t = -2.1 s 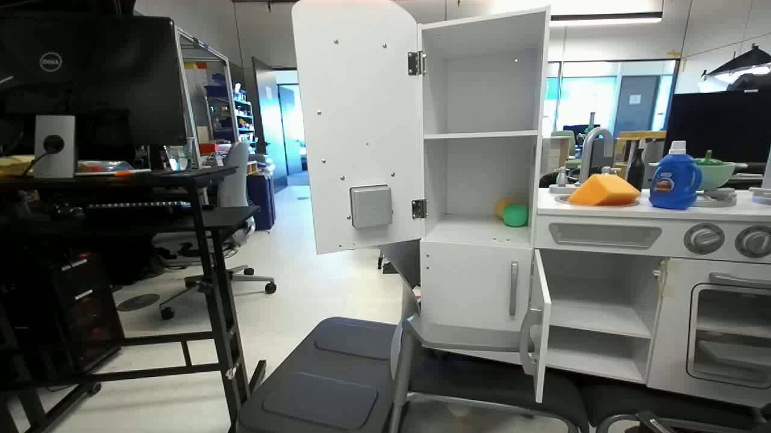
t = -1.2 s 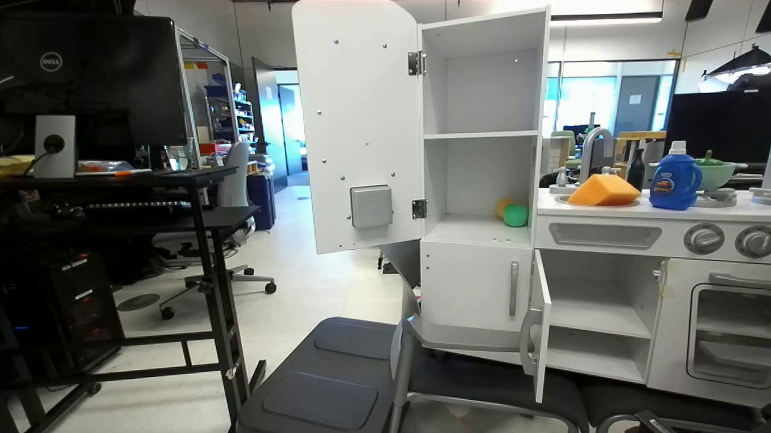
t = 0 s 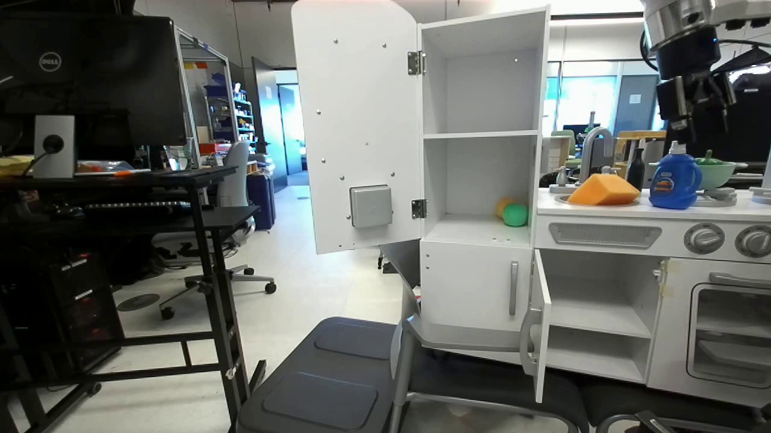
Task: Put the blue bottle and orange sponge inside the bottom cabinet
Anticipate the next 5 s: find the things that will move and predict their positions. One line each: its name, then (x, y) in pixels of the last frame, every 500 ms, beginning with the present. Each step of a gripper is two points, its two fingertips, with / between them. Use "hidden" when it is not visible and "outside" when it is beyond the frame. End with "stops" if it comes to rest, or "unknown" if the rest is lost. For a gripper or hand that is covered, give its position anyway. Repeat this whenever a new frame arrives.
gripper: (722, 133)/(692, 143) (753, 141)/(734, 151) (770, 161)/(725, 175) (720, 166)/(668, 176) (714, 178)/(663, 192) (730, 170)/(680, 187) (731, 164)/(680, 180) (714, 165)/(666, 182) (683, 172)/(657, 181) (661, 174)/(641, 181) (695, 181)/(680, 189)

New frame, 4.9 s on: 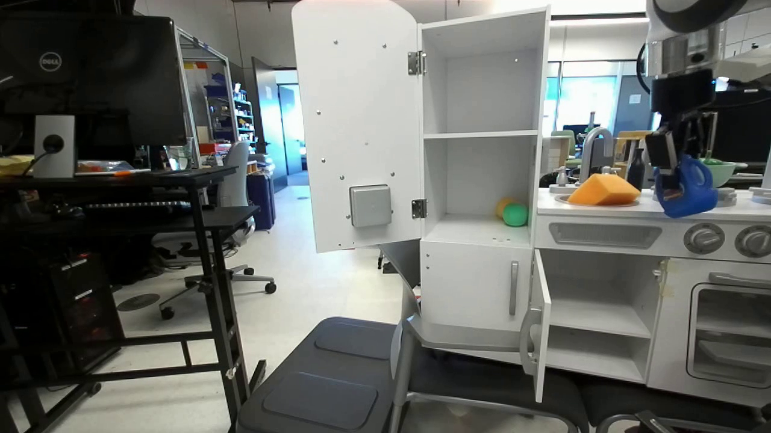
blue detergent bottle: (683, 183) (659, 228) (657, 296) (647, 312) (632, 318) (621, 313) (610, 309) (617, 312) (623, 313) (621, 313) (617, 312)
gripper: (689, 179)/(674, 187) (665, 222)/(651, 232) (659, 285)/(641, 302) (661, 299)/(638, 313) (624, 313)/(602, 324) (597, 302)/(577, 310) (620, 299)/(596, 308) (653, 300)/(608, 317) (661, 300)/(615, 316) (659, 297)/(612, 307) (647, 286)/(603, 290)

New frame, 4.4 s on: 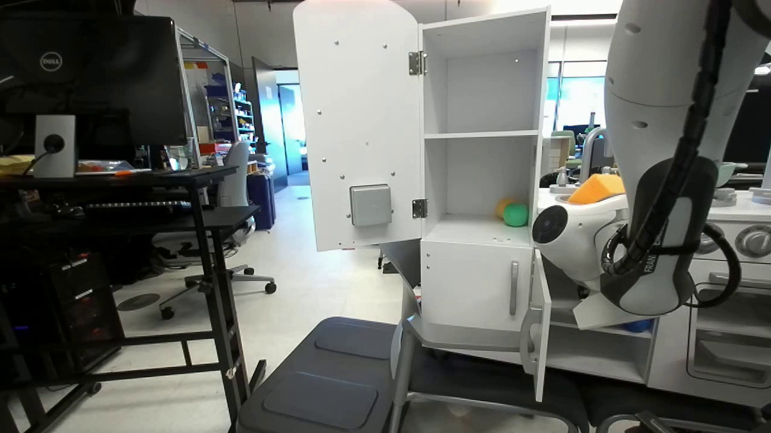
blue detergent bottle: (622, 313) (618, 312) (614, 312) (602, 311) stops
gripper: (661, 300)/(614, 310) (649, 286)/(604, 291) (638, 290)/(594, 297) (616, 289)/(573, 299) (606, 291)/(565, 304) (634, 270)/(595, 290) (657, 207)/(622, 228) (673, 112)/(628, 127) (650, 147)/(605, 154) (630, 172)/(587, 175) (617, 189)/(576, 193)

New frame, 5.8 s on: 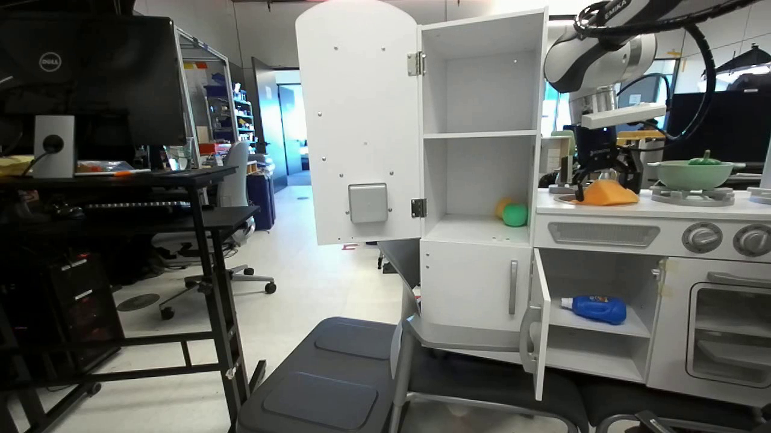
orange sponge: (605, 194) (606, 194) (606, 194) (607, 190) (604, 154) (604, 144) (628, 151) (653, 206) (677, 269) (682, 319) (663, 344)
gripper: (625, 195)/(584, 202) (618, 200)/(589, 205) (607, 204)/(599, 206) (608, 197)/(604, 197) (607, 153)/(603, 153) (606, 139)/(603, 140) (628, 147)/(626, 147) (664, 157)/(664, 157) (685, 227)/(686, 229) (675, 332)/(673, 336) (667, 339)/(663, 341)

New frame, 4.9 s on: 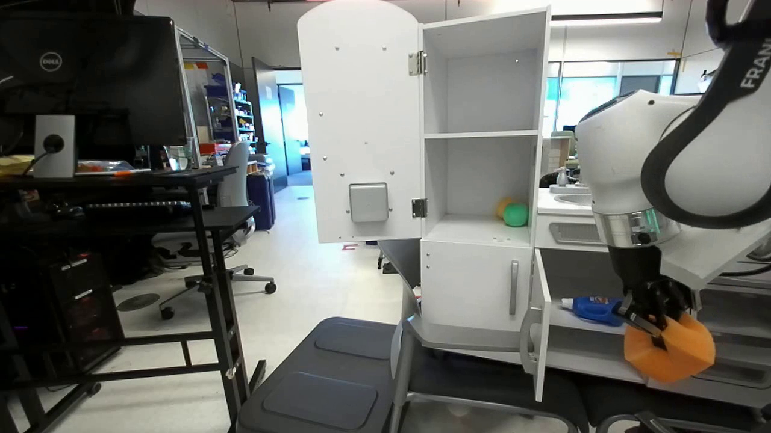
orange sponge: (669, 346) (648, 337) (626, 328) (610, 320) hidden hidden hidden hidden (581, 290) stops
gripper: (670, 343)/(667, 346) (645, 322)/(640, 324) (624, 321)/(618, 322) (608, 320)/(603, 320) (586, 291)/(582, 291) (582, 294)/(566, 294) (593, 291)/(555, 292) (596, 304)/(554, 310) (599, 288)/(558, 301) (603, 251)/(565, 268) (563, 198)/(526, 212)

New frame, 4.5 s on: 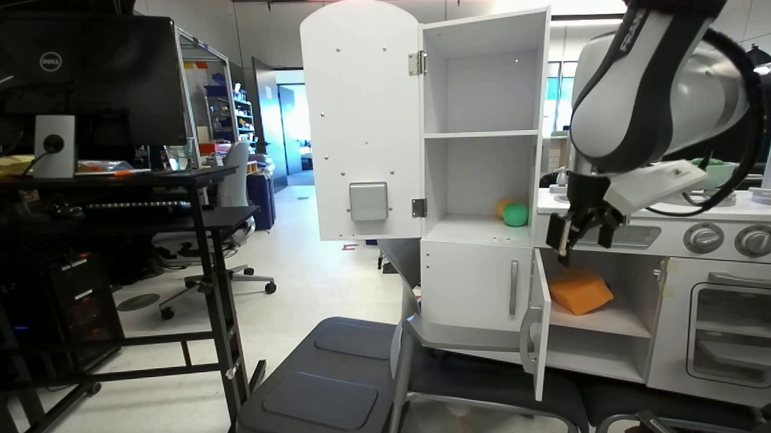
small white cabinet door with grey handle: (540, 322) (540, 322) (555, 319) (578, 315) (601, 310) (600, 304) (598, 297) stops
gripper: (603, 247)/(565, 264) (557, 197)/(520, 211) (502, 239)/(464, 254) (516, 297)/(480, 315) (556, 289)/(521, 306) (573, 282)/(536, 300) (588, 275)/(556, 298) (621, 253)/(597, 284) (671, 242)/(631, 274) (740, 195)/(669, 215) outside/(763, 43)

